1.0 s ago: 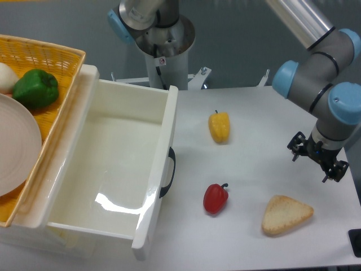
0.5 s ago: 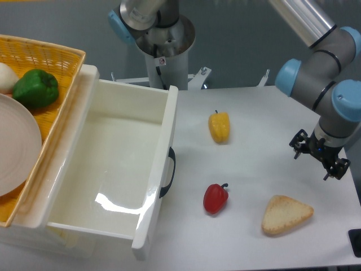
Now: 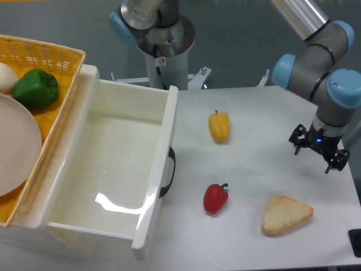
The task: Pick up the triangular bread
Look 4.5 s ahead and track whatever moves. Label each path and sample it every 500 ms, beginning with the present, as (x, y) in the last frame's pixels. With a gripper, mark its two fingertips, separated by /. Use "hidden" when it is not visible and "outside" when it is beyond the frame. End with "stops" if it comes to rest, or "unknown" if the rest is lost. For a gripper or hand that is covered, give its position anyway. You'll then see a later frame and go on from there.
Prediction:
triangular bread slice: (285, 215) (285, 215) (285, 215) (285, 215) (285, 215) (285, 216) (294, 217) (303, 204) (312, 188) (320, 178)
gripper: (325, 170)/(297, 153) (334, 168)/(301, 159) (326, 183)/(294, 174) (320, 200)/(290, 186) (314, 209)/(289, 192) (307, 214)/(289, 200) (300, 203)/(300, 203) (309, 189)/(309, 189) (315, 173)/(315, 173) (330, 162)/(330, 162)

